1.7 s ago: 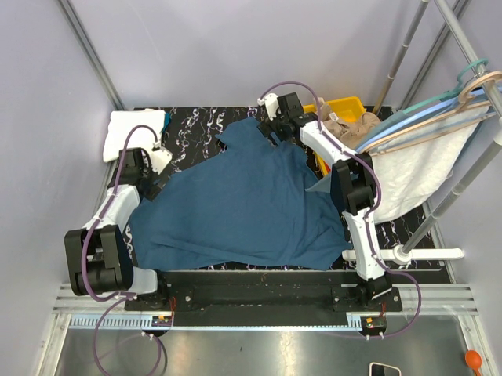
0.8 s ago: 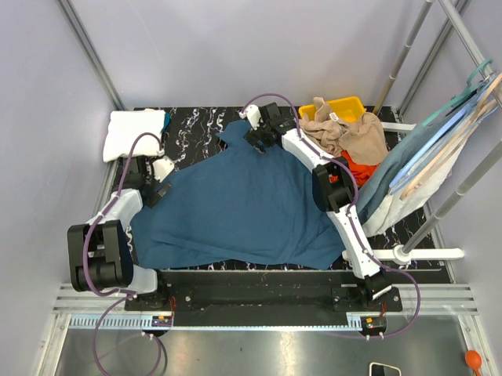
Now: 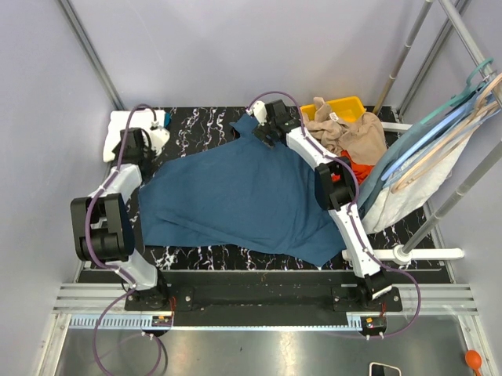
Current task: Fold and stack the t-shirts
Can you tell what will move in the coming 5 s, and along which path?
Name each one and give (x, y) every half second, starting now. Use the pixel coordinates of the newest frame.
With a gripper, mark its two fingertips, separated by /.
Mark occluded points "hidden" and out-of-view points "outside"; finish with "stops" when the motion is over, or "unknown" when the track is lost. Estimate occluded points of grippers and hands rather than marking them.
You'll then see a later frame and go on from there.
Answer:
blue t-shirt: (246, 197) (246, 197) (246, 197) (246, 197) (245, 197) (245, 197) (246, 195) (247, 188) stops
robot's left gripper: (124, 151)/(146, 166) (134, 149)/(155, 163) (144, 154)/(163, 169) (149, 158)/(166, 174) (142, 153)/(158, 170) (143, 152)/(159, 169) (148, 144)/(162, 162) (150, 128)/(163, 146) (147, 122)/(161, 140) (148, 110)/(166, 128) (149, 156)/(168, 175)
robot's right gripper: (271, 142)/(284, 125) (270, 142)/(284, 126) (271, 144)/(285, 127) (271, 144)/(285, 128) (273, 146)/(286, 129) (275, 147)/(288, 130) (279, 147)/(291, 129) (281, 143)/(292, 124) (282, 137)/(292, 119) (281, 145)/(294, 127) (276, 174)/(290, 154)

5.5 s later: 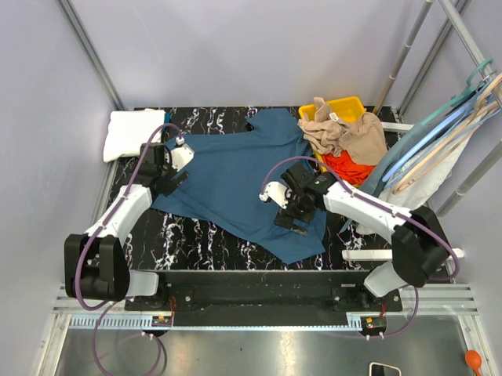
robot's left gripper: (147, 164)/(167, 183) (147, 166)/(165, 185) (146, 165)/(164, 185) (153, 173)/(167, 194) (153, 171)/(166, 189) (158, 180)/(166, 192) (158, 177)/(166, 188) (162, 179)/(165, 183) (163, 178)/(163, 178) (158, 180)/(158, 180) (157, 186)/(157, 186)
robot's right gripper: (296, 232)/(304, 209) (314, 261)/(317, 237) (326, 269)/(328, 245) (325, 267)/(327, 243) (324, 267)/(326, 244) (323, 267)/(326, 244) (323, 267)/(326, 245) (323, 267)/(326, 245) (323, 265)/(326, 243) (322, 265)/(326, 242) (319, 264)/(321, 243)

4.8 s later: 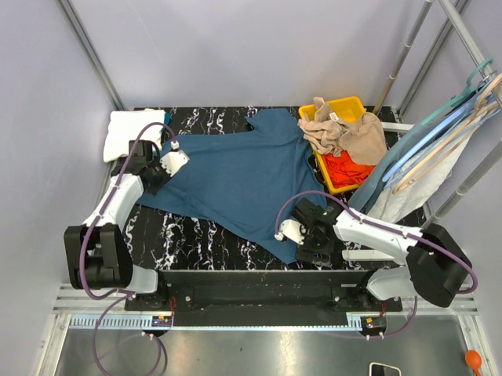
blue t-shirt: (248, 184) (248, 184) (248, 184) (247, 183) (245, 181) (242, 182) (241, 181) (240, 180) (238, 177) (238, 173) (238, 172)
robot's left gripper: (157, 185)/(157, 185) (156, 188)/(156, 188) (156, 191)/(156, 191) (154, 192)/(154, 192) (152, 194)/(152, 194) (148, 209)/(148, 209) (146, 225)/(146, 225) (150, 213)/(150, 213) (147, 197)/(147, 197) (146, 192)/(146, 192) (146, 191)/(146, 191)
robot's right gripper: (321, 264)/(324, 242) (315, 260)/(318, 243) (316, 253)/(317, 247) (320, 249)/(320, 249) (320, 237)/(320, 237) (327, 237)/(327, 237) (327, 226)/(327, 226) (323, 206)/(323, 206) (324, 190)/(324, 190) (326, 183)/(326, 183) (320, 173)/(320, 173)

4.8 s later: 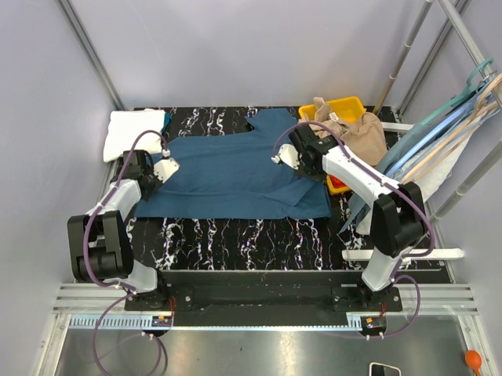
robot's left gripper: (146, 191)/(146, 191) (146, 190)/(146, 190) (147, 190)/(147, 190) (147, 191)/(147, 191) (148, 182)/(148, 182) (136, 172)/(154, 189) (130, 168)/(150, 185) (130, 170)/(150, 187) (131, 173)/(150, 191) stops
robot's right gripper: (323, 177)/(323, 177) (319, 170)/(319, 170) (315, 164)/(315, 164) (314, 166)/(316, 160) (313, 167)/(316, 159) (308, 170)/(314, 159) (289, 188)/(295, 175) (282, 195)/(288, 182) (282, 196)/(286, 186) (285, 190)/(285, 190) (280, 168)/(280, 168)

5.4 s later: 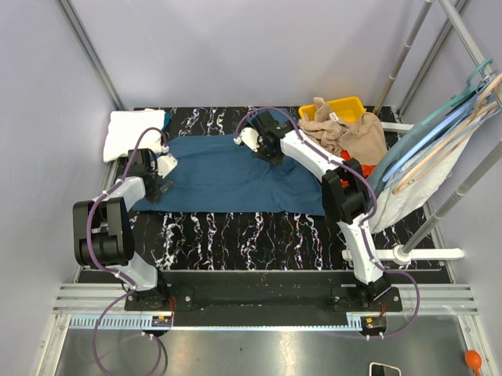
blue t-shirt: (238, 169) (238, 170) (238, 170) (238, 170) (238, 171) (238, 183) (237, 194) (235, 205) (234, 215) stops
robot's left gripper: (132, 177)/(151, 194) (132, 178)/(151, 195) (132, 180)/(152, 198) (142, 179)/(160, 196) (143, 180)/(161, 198) (138, 191)/(155, 209) (134, 207)/(151, 226) (131, 221)/(147, 241) (131, 228)/(146, 250) (127, 196)/(149, 216) (133, 167)/(159, 181)
robot's right gripper: (275, 164)/(277, 161) (275, 177)/(284, 159) (285, 185)/(296, 163) (288, 195)/(299, 174) (290, 202)/(300, 181) (288, 218)/(297, 196) (288, 238)/(295, 215) (287, 247)/(295, 224) (289, 253)/(296, 229) (281, 205)/(293, 181) (283, 128)/(304, 114)

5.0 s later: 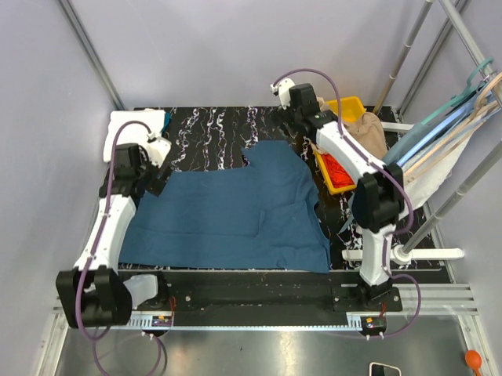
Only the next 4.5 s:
robot's left gripper: (133, 168)/(158, 182) (138, 167)/(163, 179) (142, 169)/(166, 180) (144, 168)/(168, 179) (145, 168)/(168, 179) (146, 169)/(169, 180) (150, 164)/(170, 176) (158, 175)/(172, 186) (161, 174)/(170, 181) (165, 177)/(167, 179)
robot's right gripper: (284, 129)/(305, 114) (273, 133)/(292, 122) (275, 147)/(293, 137) (273, 154)/(289, 145) (275, 152)/(289, 144) (277, 149)/(283, 146) (281, 152)/(281, 152) (283, 156)/(283, 156) (284, 160)/(284, 160) (283, 163)/(283, 163)

